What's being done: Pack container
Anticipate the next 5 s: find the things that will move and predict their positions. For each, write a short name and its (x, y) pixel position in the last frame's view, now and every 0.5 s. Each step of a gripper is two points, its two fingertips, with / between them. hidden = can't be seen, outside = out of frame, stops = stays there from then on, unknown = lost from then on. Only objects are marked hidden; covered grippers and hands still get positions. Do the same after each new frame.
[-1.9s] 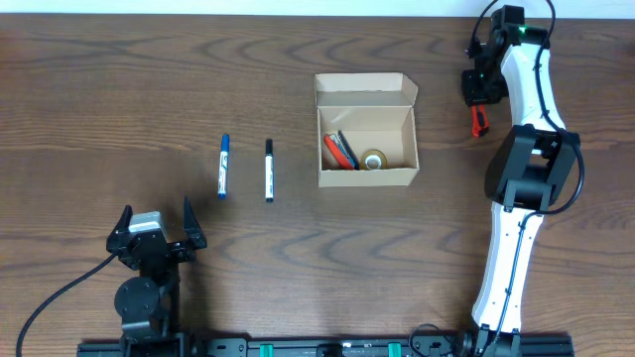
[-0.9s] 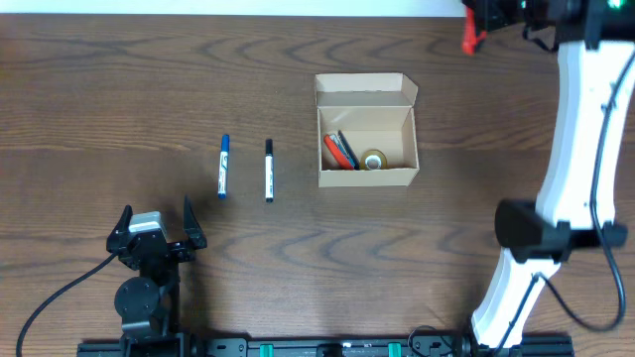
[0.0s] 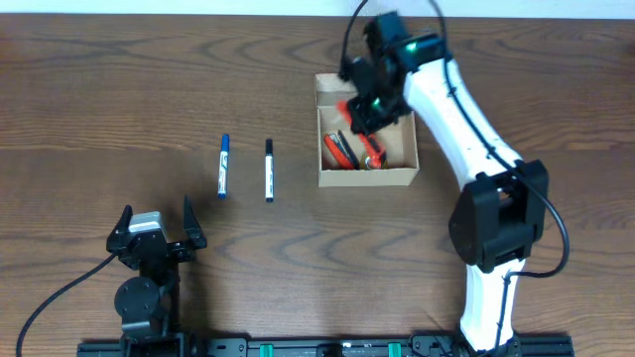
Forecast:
red utility knife: (360, 133) (362, 154) stops
robot's left gripper: (133, 208)/(185, 200) (133, 208)/(185, 200) (133, 208)/(185, 200) (133, 208)/(185, 200) (133, 208)/(185, 200) (133, 208)/(185, 200) (134, 204)/(188, 197) (112, 209)/(186, 220) (124, 210)/(202, 234) (163, 126)/(216, 134) (169, 158)/(217, 153)
robot's right gripper: (360, 127)/(361, 126) (358, 150)/(358, 150) (347, 154)/(367, 142) (356, 110)/(399, 86) (535, 39)/(604, 42) (582, 79)/outside (555, 107)/(608, 129) (553, 108)/(605, 130) stops

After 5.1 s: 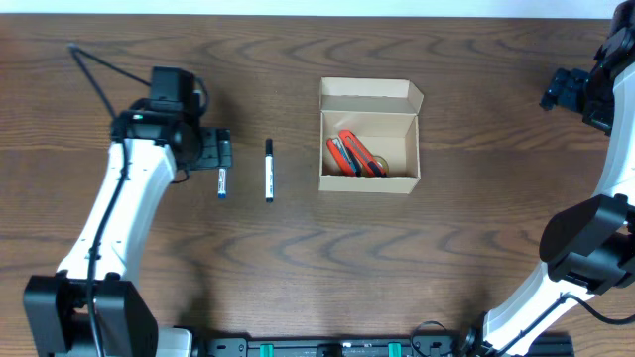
blue-capped marker: (223, 167) (223, 167) (223, 167) (223, 167) (223, 167) (223, 167) (223, 167) (223, 167) (218, 167) (233, 141) (301, 82)
robot's left gripper: (173, 157)/(222, 153) (182, 154)/(229, 153) (195, 163)/(239, 162) (200, 161)/(244, 160) (196, 162)/(239, 159) (199, 170)/(241, 169) (195, 170)/(237, 169) (195, 169)/(237, 168) (214, 168)/(216, 168) (224, 160)/(226, 160) (300, 80)/(302, 81)

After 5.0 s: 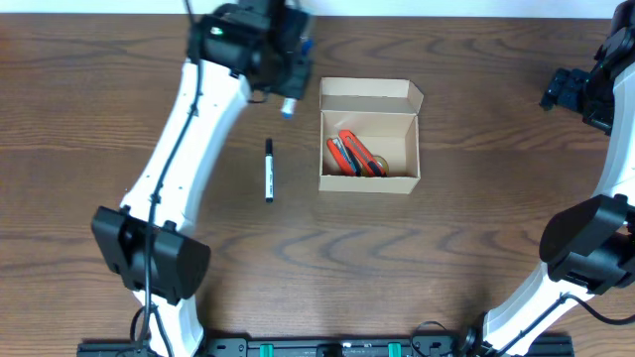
blue-capped marker: (297, 79) (349, 111) (362, 136) (358, 148) (353, 157) stops
robot's left gripper: (294, 79)/(295, 80) (356, 120)/(358, 121) (362, 138)/(363, 139) (357, 151)/(359, 151) (349, 148)/(363, 153) (355, 123)/(370, 130) (229, 62)/(267, 66) (226, 91)/(260, 93) (229, 82)/(264, 87) (224, 120)/(260, 128) (225, 153)/(253, 152)

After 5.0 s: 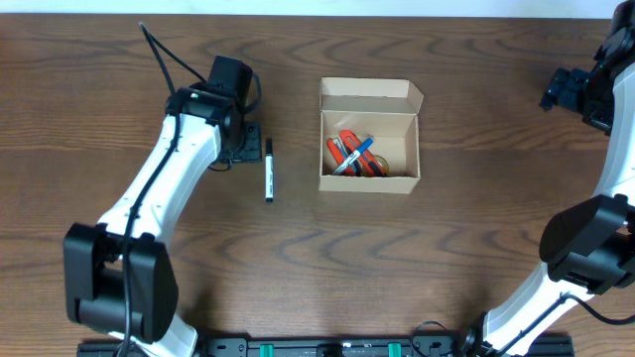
black-capped marker: (269, 171) (269, 171) (269, 171) (269, 171) (269, 171) (270, 153) (273, 107) (311, 87) (349, 99) (365, 122) (364, 140)
robot's left gripper: (225, 153)/(252, 152) (244, 160)/(270, 158) (253, 170)/(276, 169) (256, 176)/(277, 176) (258, 179)/(279, 179) (268, 178)/(270, 178) (266, 142)/(268, 142) (308, 95)/(310, 95) (351, 100)/(353, 101) (360, 130)/(361, 131) (359, 148)/(360, 148)

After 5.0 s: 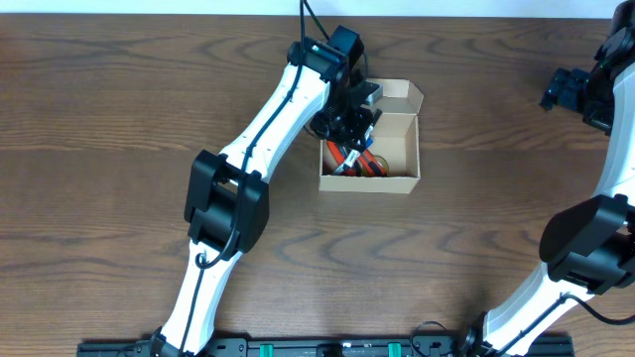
blue-capped marker: (352, 158) (352, 159) (355, 173) hidden hidden hidden hidden hidden hidden hidden hidden
black-capped marker: (364, 140) (361, 148) (343, 155) stops
robot's left gripper: (359, 148)/(360, 148) (356, 157)/(357, 157) (346, 160)/(365, 167) (354, 132)/(373, 140) (285, 58)/(310, 62) (192, 37)/(219, 34) (219, 78)/(222, 77) (232, 86)/(233, 85) (270, 103)/(270, 103) (280, 96)/(281, 96) (297, 105)/(297, 104)
robot's right gripper: (551, 108)/(602, 130) (551, 108)/(602, 130) (551, 108)/(602, 130) (551, 108)/(602, 130) (551, 108)/(602, 130) (538, 93)/(586, 118) (507, 45)/(533, 68) (439, 99)/(443, 103) (429, 104)/(429, 104) (425, 104)/(425, 104) (422, 112)/(422, 112)

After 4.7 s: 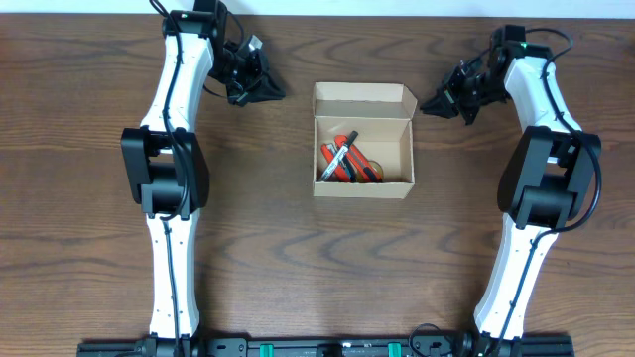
cardboard box with hinged lid: (364, 140) (364, 140) (364, 140) (364, 140) (364, 133) (364, 122) (365, 119) (366, 121) (366, 123) (366, 130) (365, 141)
robot's left gripper: (283, 95)/(284, 95) (299, 109)/(299, 108) (300, 106)/(300, 105) (301, 104)/(302, 103) (305, 96)/(306, 95) (310, 84)/(311, 84) (313, 69)/(313, 68) (310, 57)/(310, 56) (311, 56)/(311, 55) (310, 28)/(310, 28) (302, 34)/(302, 34)
robot's right gripper: (423, 109)/(423, 109) (421, 111)/(421, 111) (415, 108)/(415, 108) (405, 120)/(405, 120) (402, 104)/(402, 104) (399, 86)/(399, 86) (398, 83)/(398, 83) (398, 63)/(398, 63) (388, 54)/(388, 54) (377, 34)/(377, 34) (361, 75)/(361, 75)

